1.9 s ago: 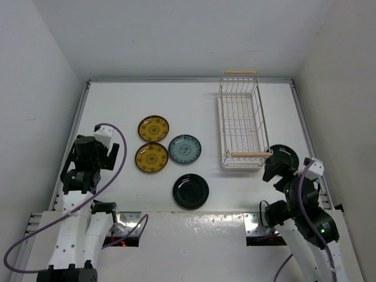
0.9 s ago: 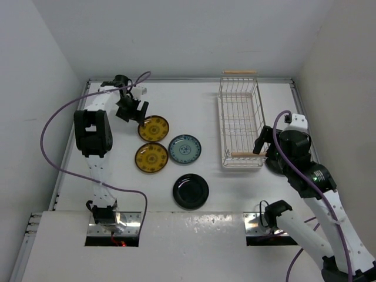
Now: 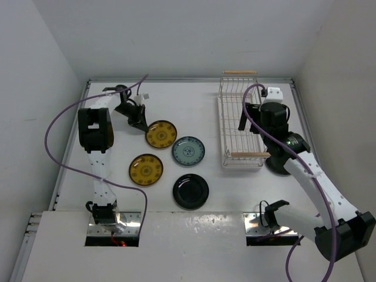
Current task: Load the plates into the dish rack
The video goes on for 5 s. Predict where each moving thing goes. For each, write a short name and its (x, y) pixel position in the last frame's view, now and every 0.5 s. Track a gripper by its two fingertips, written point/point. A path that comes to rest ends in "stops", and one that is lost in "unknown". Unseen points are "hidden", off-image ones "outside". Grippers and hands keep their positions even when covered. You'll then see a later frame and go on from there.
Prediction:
yellow patterned plate: (161, 134) (171, 108) (184, 120) (234, 107) (245, 120) (256, 134) (258, 137) stops
black plate: (282, 160) (282, 160) (282, 160) (282, 160) (282, 160) (282, 160) (282, 160) (282, 160) (282, 160) (285, 156) (292, 147)
robot's left gripper: (148, 130)/(148, 130) (159, 101)/(159, 101) (169, 105)/(172, 109) (140, 123)/(151, 131) (132, 138)/(143, 147) (131, 138)/(142, 146) stops
robot's right gripper: (242, 118)/(266, 119) (197, 119)/(216, 114) (191, 118)/(192, 117) (258, 102)/(260, 102) (263, 123)/(265, 123) (261, 131)/(262, 131) (253, 133)/(265, 130) (280, 112)/(302, 120) (282, 167)/(292, 182) (288, 167)/(289, 170) (298, 159)/(298, 160)

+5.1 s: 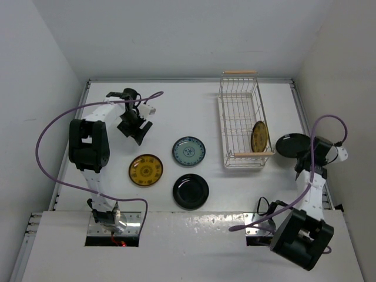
yellow patterned plate: (146, 170) (146, 170) (146, 170) (146, 170) (146, 170) (146, 170) (146, 170) (146, 175) (153, 161) (166, 133) (176, 129)
black plate: (293, 146) (298, 113) (254, 111) hidden hidden hidden (256, 137) hidden hidden (256, 137) (256, 137)
robot's left gripper: (129, 137)/(140, 144) (129, 135)/(140, 143) (129, 136)/(141, 143) (129, 136)/(140, 144) (129, 136)/(140, 144) (129, 138)/(140, 145) (130, 147)/(140, 157) (137, 165)/(138, 166) (145, 148)/(145, 148) (156, 126)/(156, 126) (151, 113)/(159, 122)
robot's right gripper: (303, 155)/(303, 155) (312, 119)/(313, 119) (269, 107)/(270, 107) (266, 123)/(267, 123) (266, 129)/(267, 129) (265, 133)/(265, 133) (255, 133)/(268, 129) (251, 124)/(265, 120) (216, 129)/(234, 120) (170, 137)/(178, 131) (188, 123)/(189, 123)

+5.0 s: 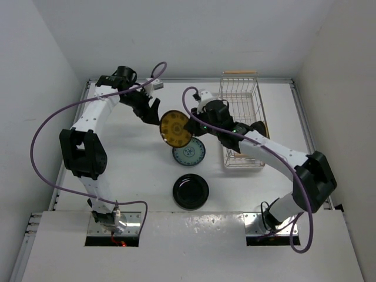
yellow patterned plate: (176, 129) hidden hidden hidden hidden hidden (250, 138) (250, 138) (250, 138) (250, 138) hidden
black plate: (190, 192) (190, 192) (190, 192) (190, 192) (190, 192) (190, 192) (190, 192) (190, 192) (190, 192) (188, 186) (202, 149)
robot's left gripper: (152, 114)/(159, 123) (133, 111)/(148, 117) (132, 111)/(147, 117) (132, 111)/(147, 118) (132, 111)/(147, 118) (132, 111)/(147, 118) (131, 111)/(146, 118) (121, 125)/(137, 133) (116, 127)/(132, 135) stops
robot's right gripper: (186, 125)/(187, 125) (252, 111)/(253, 111) (262, 133)/(263, 133) (261, 137)/(262, 137) (260, 131)/(261, 131) (254, 139)/(257, 138) (245, 118)/(264, 116) (200, 172)/(214, 161) (198, 189)/(211, 180) (196, 187)/(197, 186) (194, 156)/(194, 156)

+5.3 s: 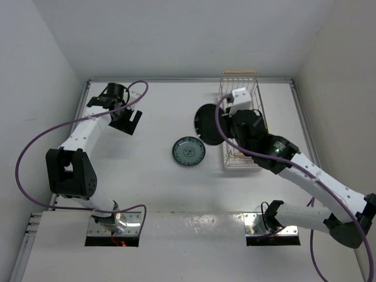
blue patterned plate: (189, 151) (189, 151) (189, 151) (189, 151) (189, 151) (189, 151) (189, 151) (184, 155) (192, 126) (241, 100) hidden
black plate: (211, 124) hidden hidden hidden hidden hidden (244, 139) (244, 139) (244, 139) (244, 139) hidden
robot's left gripper: (115, 126)/(131, 133) (115, 126)/(132, 133) (115, 126)/(131, 133) (114, 126)/(131, 133) (114, 126)/(131, 133) (114, 126)/(131, 133) (110, 127)/(127, 134) stops
robot's right gripper: (228, 117)/(229, 117) (271, 114)/(272, 114) (257, 123)/(257, 123) (256, 132)/(257, 132) (246, 135)/(255, 133) (203, 126)/(221, 116) (194, 147)/(210, 141) (197, 152)/(198, 152) (202, 130)/(202, 130) (260, 102)/(261, 102) (259, 120)/(260, 120)

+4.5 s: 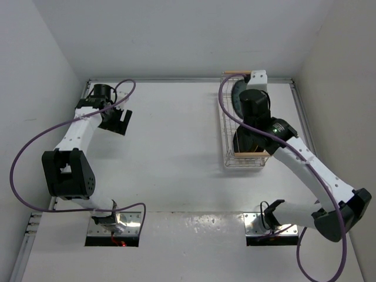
blue patterned plate: (241, 100) hidden hidden hidden hidden (241, 138) (241, 137) hidden hidden (237, 139) (238, 138)
robot's right gripper: (257, 101)/(258, 101) (260, 119)/(261, 119) (254, 135)/(254, 135) (250, 139)/(251, 139) (243, 133)/(254, 132) (253, 131)/(261, 132) (251, 135)/(252, 135) (245, 133)/(245, 133) (244, 135)/(244, 135) (241, 142)/(247, 141) (239, 128)/(255, 125)

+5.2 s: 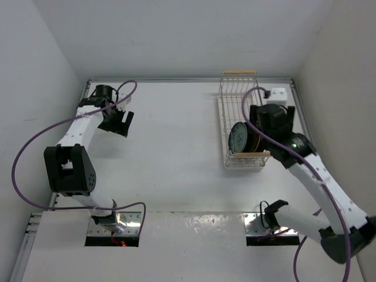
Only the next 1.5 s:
robot's right gripper: (258, 121)/(282, 121) (290, 148)/(316, 160) (294, 155)/(317, 170) (296, 155)/(320, 171)

